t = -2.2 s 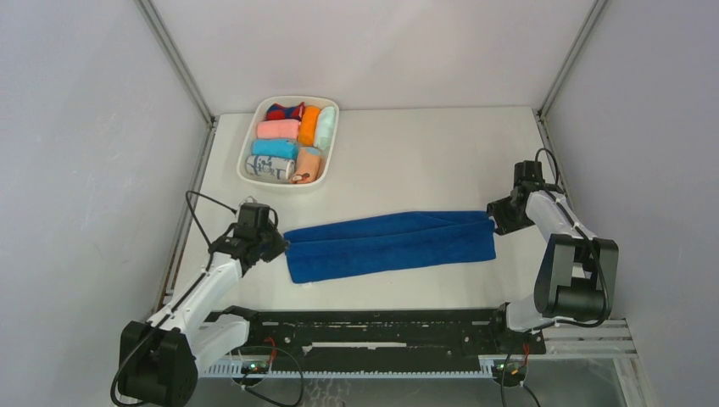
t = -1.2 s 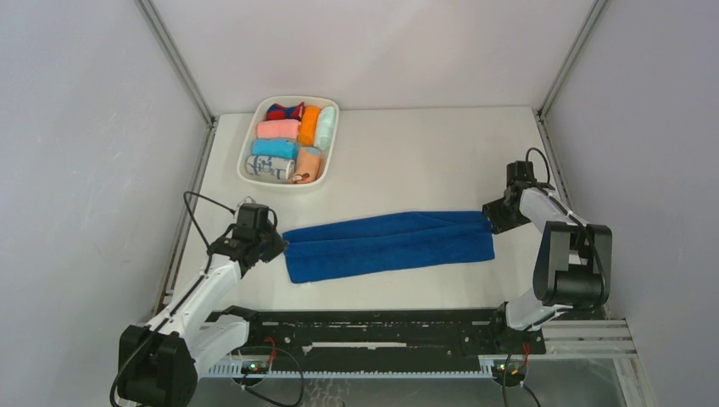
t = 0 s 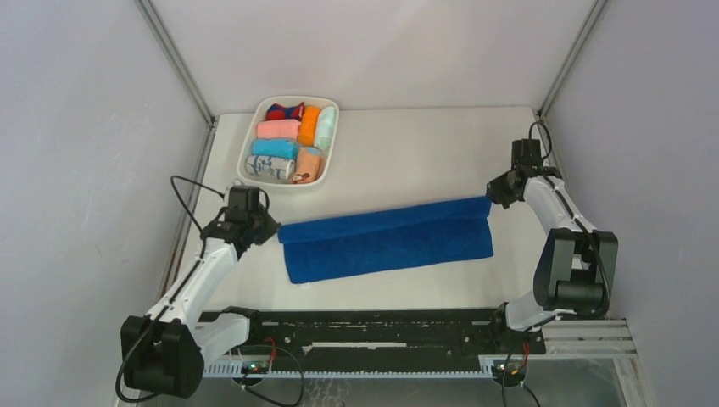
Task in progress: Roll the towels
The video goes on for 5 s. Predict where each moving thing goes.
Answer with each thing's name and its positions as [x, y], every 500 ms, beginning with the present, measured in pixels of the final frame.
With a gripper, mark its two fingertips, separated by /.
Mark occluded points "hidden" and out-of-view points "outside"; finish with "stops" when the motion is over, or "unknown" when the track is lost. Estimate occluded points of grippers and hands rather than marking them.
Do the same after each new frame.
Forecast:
blue towel: [388, 239] [374, 221] [371, 210] [374, 224] [376, 227] [377, 228] [378, 229] [379, 230] [381, 230] stops
robot's left gripper: [275, 228]/[275, 228] [262, 187]/[262, 187] [261, 180]/[261, 180] [266, 220]/[266, 220] [272, 245]/[272, 245] [275, 254]/[275, 254] [274, 248]/[274, 248] [286, 268]/[286, 268] [284, 267]/[284, 267] [281, 260]/[281, 260] [280, 268]/[283, 265]
robot's right gripper: [489, 196]/[490, 197] [469, 161]/[470, 162] [466, 150]/[466, 151] [474, 182]/[475, 182] [474, 204]/[474, 205] [476, 211]/[476, 211] [481, 205]/[481, 205] [480, 220]/[480, 220] [482, 220]/[483, 220] [485, 220]/[486, 220] [481, 231]/[487, 238]

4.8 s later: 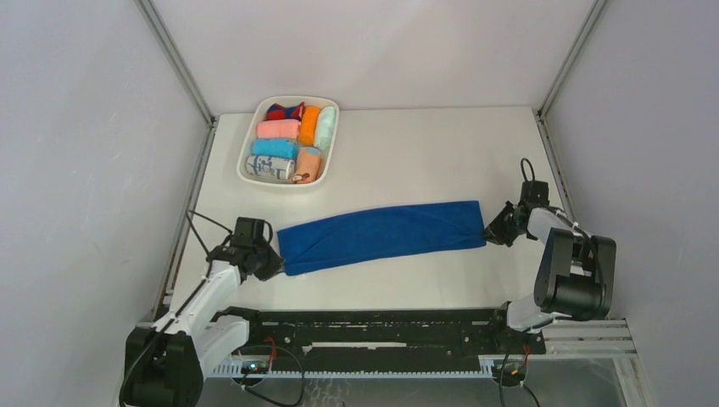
robot's left gripper: [282, 268]/[282, 268] [273, 263]/[282, 255] [284, 240]/[290, 235] [285, 233]/[287, 231] [279, 219]/[282, 217] [281, 213]/[291, 207] [295, 239]/[312, 236] stops
robot's right gripper: [481, 235]/[483, 237] [488, 222]/[499, 232] [469, 205]/[481, 214] [466, 196]/[476, 205] [470, 198]/[480, 207] [460, 200]/[474, 206] [458, 237]/[470, 244] [454, 235]/[462, 241] [453, 235]/[459, 241] [458, 234]/[458, 234] [460, 244]/[460, 244]

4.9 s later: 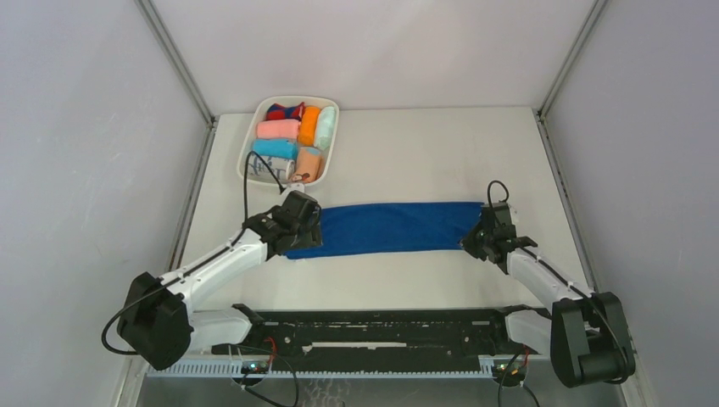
robot's left gripper: [294, 240]/[316, 238] [277, 262]/[295, 252] [285, 257]/[294, 248] [286, 253]/[286, 253] [274, 255]/[274, 255] [268, 265]/[277, 256] [284, 227]/[287, 225] [283, 220]/[283, 219] [280, 218]/[287, 212] [298, 247]/[306, 243] [289, 253]/[303, 244]
robot's right gripper: [460, 243]/[460, 243] [457, 242]/[463, 247] [473, 231]/[480, 238] [470, 231]/[476, 238] [472, 233]/[478, 240] [464, 227]/[473, 235] [443, 229]/[452, 235] [455, 233]/[463, 241] [451, 228]/[461, 236] [459, 202]/[468, 210] [466, 204]/[477, 213]

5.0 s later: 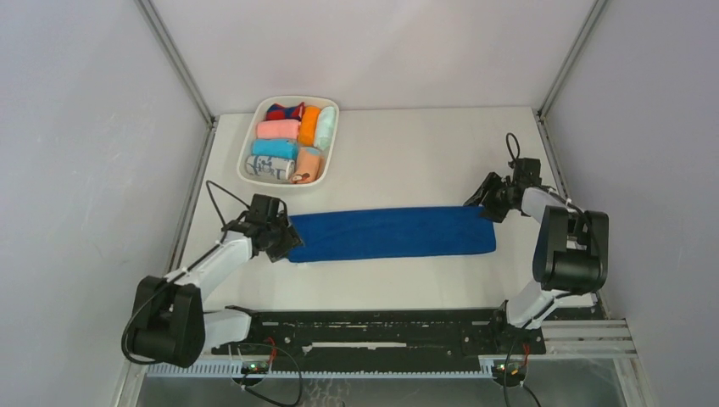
blue towel: [389, 233] [389, 233] [389, 233] [402, 232] [424, 229] [409, 230] [396, 230] [389, 232] [385, 234] [381, 236] [380, 237]
robot's left gripper: [288, 253]/[302, 244] [253, 223]/[282, 212] [235, 223]/[269, 214] [235, 223]/[268, 215] [234, 222]/[267, 214] [244, 223]/[276, 215] [284, 235]/[308, 223] [315, 237]/[330, 228] [331, 242]/[335, 240] stops
robot's right gripper: [467, 204]/[479, 213] [486, 219]/[501, 226] [484, 232]/[499, 238] [487, 233]/[489, 234] [523, 218]/[523, 218] [470, 200]/[470, 200] [404, 206]/[404, 206] [372, 219]/[372, 219] [359, 227]/[360, 227] [348, 231]/[348, 231] [344, 238]/[344, 238]

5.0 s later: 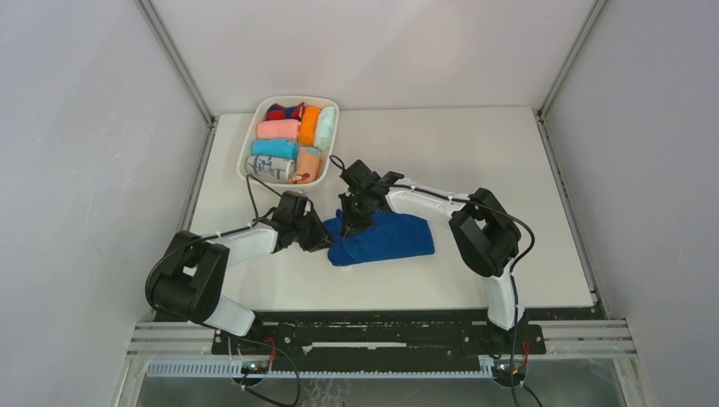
blue towel: [380, 237] [378, 237] [377, 237] [376, 237] [374, 238] [368, 240] stops
robot's left gripper: [331, 244]/[335, 242] [331, 244]/[335, 242] [310, 253]/[318, 248] [324, 233]/[339, 227] [349, 244]/[365, 240] [325, 261]/[338, 255] [309, 261]/[321, 251] [328, 219]/[338, 212] [318, 227]/[323, 222] [311, 227]/[322, 218] [324, 258]/[334, 251]
robot's right gripper: [343, 237]/[343, 237] [337, 237]/[339, 237] [329, 232]/[339, 232] [387, 227]/[398, 229] [401, 224]/[411, 228] [403, 238]/[411, 242] [404, 234]/[411, 239] [397, 205]/[402, 210] [402, 206]/[406, 213] [403, 208]/[407, 214] [397, 246]/[401, 253]

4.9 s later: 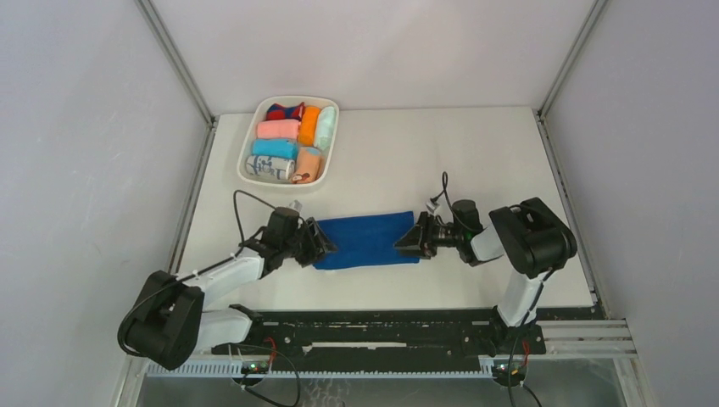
blue towel: [365, 241] [361, 242] [359, 245] [360, 250] [361, 255] [362, 251] [363, 248] [361, 235] [361, 228] stops
robot's left gripper: [325, 255]/[336, 248] [316, 257]/[324, 249] [313, 231]/[323, 222] [317, 232]/[326, 223] [348, 210]/[365, 207] [334, 207]/[350, 204] [345, 219]/[354, 217] [359, 193]/[375, 194] [337, 199]/[354, 196] [334, 250]/[346, 247] [329, 238]/[345, 236]
robot's right gripper: [394, 243]/[399, 249] [404, 244]/[407, 251] [396, 207]/[400, 213] [400, 213]/[404, 220] [394, 269]/[400, 274] [386, 238]/[394, 238] [375, 255]/[381, 255] [367, 244]/[374, 245] [352, 254]/[358, 254] [359, 273]/[365, 274] [356, 265]/[364, 261]

